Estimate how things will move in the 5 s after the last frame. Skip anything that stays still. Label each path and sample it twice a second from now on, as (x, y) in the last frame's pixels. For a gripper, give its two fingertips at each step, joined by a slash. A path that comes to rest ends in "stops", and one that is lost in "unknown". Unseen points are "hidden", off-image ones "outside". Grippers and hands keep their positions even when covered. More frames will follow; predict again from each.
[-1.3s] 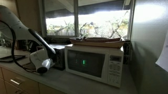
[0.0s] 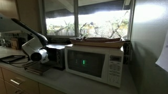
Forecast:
gripper: (44, 55)/(47, 49) (42, 55)/(45, 48) (45, 55)/(45, 48) (48, 56)/(46, 49) (51, 55)/(48, 49) (50, 56)/(46, 50) (50, 57)/(46, 52) (51, 55)/(46, 51) (52, 56)/(47, 52) stops

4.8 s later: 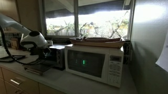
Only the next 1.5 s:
gripper: (53, 55)/(47, 52) (50, 53)/(45, 48) (43, 46)/(38, 41) (39, 39)/(33, 35)

